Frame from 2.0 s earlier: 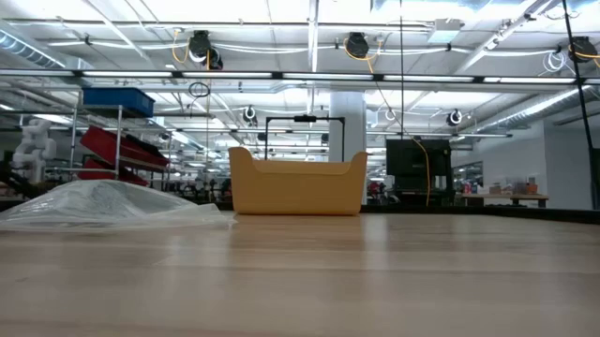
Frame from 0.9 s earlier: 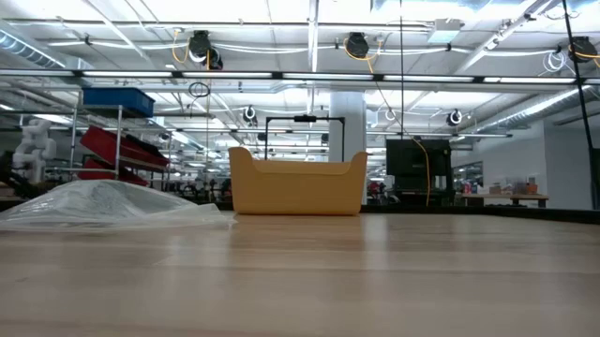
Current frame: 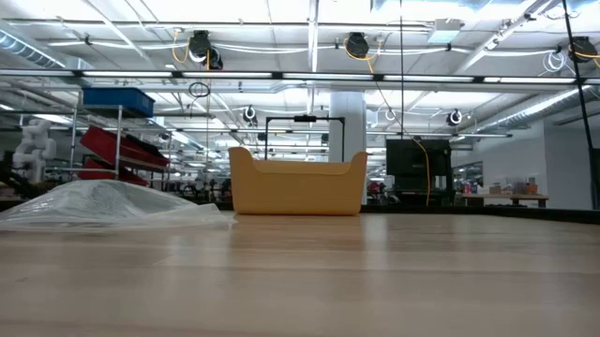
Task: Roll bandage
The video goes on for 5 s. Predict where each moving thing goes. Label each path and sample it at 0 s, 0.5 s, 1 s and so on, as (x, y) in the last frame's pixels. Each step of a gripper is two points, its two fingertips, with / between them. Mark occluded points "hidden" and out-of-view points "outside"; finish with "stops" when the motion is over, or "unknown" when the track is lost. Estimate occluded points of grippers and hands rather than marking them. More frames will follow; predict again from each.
robot's left gripper: outside outside outside outside (359, 22)/(380, 7) outside outside (190, 99)/(184, 107) (169, 159)/(167, 163) (163, 177)/(159, 190) (159, 196)/(154, 216)

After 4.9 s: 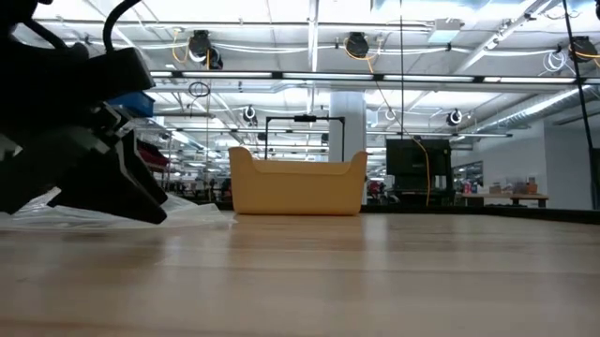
clear plastic zip bag: (109, 208) (107, 208) (102, 202) (96, 200) (89, 199) (99, 190) (168, 154) (267, 115) (339, 116) (348, 106) (327, 94)
dark green bandage roll: hidden hidden (90, 198) (88, 198) (85, 198) (98, 198) (165, 193) (262, 186) (333, 190) (342, 177) (323, 157)
robot's left gripper: (160, 195)/(155, 214) (155, 199)/(151, 220) (144, 195)/(141, 213) (134, 183)/(131, 199) (116, 173)/(112, 191) (117, 174)/(116, 175) (182, 102)/(182, 102) (274, 25)/(274, 25) (329, 19)/(329, 19) (332, 23)/(332, 23) outside
robot's right gripper: outside outside outside outside outside outside outside outside outside outside (365, 1)/(366, 1)

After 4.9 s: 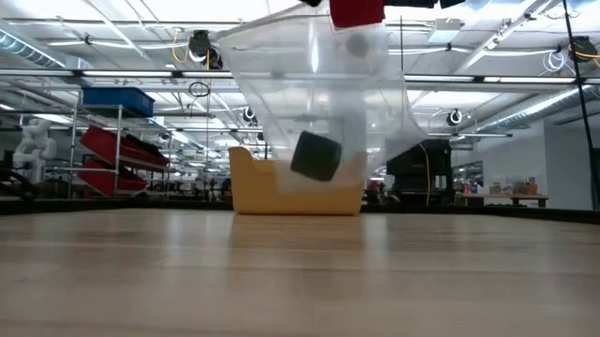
clear plastic zip bag: (322, 94) (343, 97) (349, 106) (308, 101) (313, 101) (332, 104) (327, 108) (328, 103) (305, 113) (319, 107) (310, 101)
dark green bandage roll: (316, 156) (349, 160) (353, 176) (301, 166) (317, 167) (338, 172) (338, 172) (334, 161) (283, 175) (315, 174) (304, 164)
robot's left gripper: (319, 1)/(319, 1) (319, 3)/(319, 3) (332, 14)/(332, 14) (334, 5)/(334, 5) (335, 2)/(335, 2) (326, 10)/(326, 10) (335, 7)/(335, 7) (340, 1)/(340, 1) (325, 16)/(325, 16) (333, 10)/(333, 10) outside
robot's right gripper: outside outside outside (374, 16)/(376, 14) outside outside outside (369, 13)/(371, 11) outside outside (367, 9)/(369, 8)

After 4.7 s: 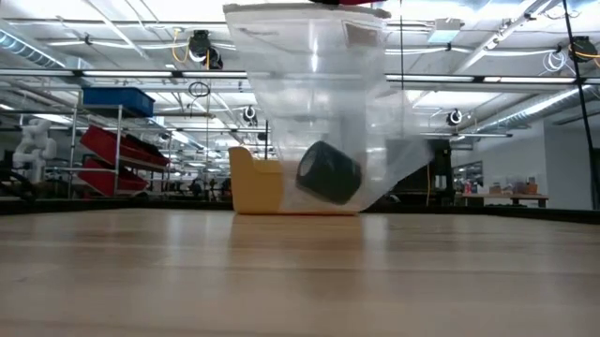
clear plastic zip bag: (325, 105) (300, 98) (257, 122) (193, 175) (172, 202) (190, 203) (237, 204) (268, 206) (268, 206) (271, 206) (291, 205)
dark green bandage roll: (328, 173) (288, 157) (269, 195) (239, 198) (224, 204) (245, 205) (302, 207) (342, 206) (342, 206) (345, 206) (360, 206)
robot's left gripper: (338, 2)/(338, 2) outside outside (258, 43)/(258, 43) (110, 133)/(110, 133) (75, 203)/(75, 203) (150, 205)/(150, 205) (169, 171)/(168, 172) (168, 170)/(134, 193) (188, 197)/(153, 225) (200, 182)/(168, 214)
robot's right gripper: outside (367, 14)/(369, 13) (368, 23)/(370, 21) (375, 23)/(376, 22) (390, 2)/outside stops

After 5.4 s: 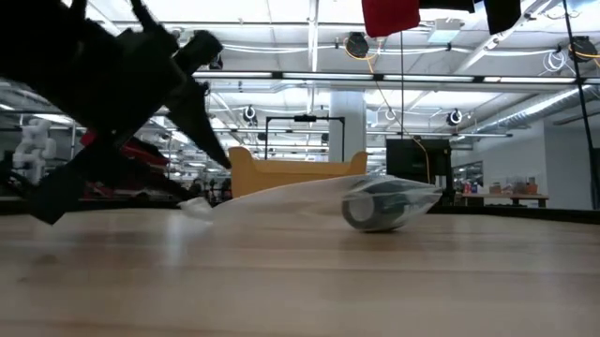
clear plastic zip bag: (317, 203) (358, 203) (373, 205) (388, 207) (389, 185) (368, 128) (354, 86) (368, 106) (377, 121) (364, 120) (352, 118)
dark green bandage roll: (377, 206) (404, 206) (413, 206) (423, 206) (417, 191) (390, 155) (371, 132) (390, 166) (402, 192) (388, 185) (373, 177)
robot's left gripper: (224, 164)/(196, 200) (263, 171)/(246, 194) (274, 189)/(258, 207) (282, 198)/(266, 214) (293, 224)/(291, 226) (347, 97)/(347, 98) outside (340, 52)/(340, 52) (342, 60)/(342, 60) (361, 36)/(361, 36) (354, 18)/(354, 18)
robot's right gripper: (395, 1)/outside (395, 1)/outside outside outside outside outside outside outside outside outside (395, 2)/(396, 0)

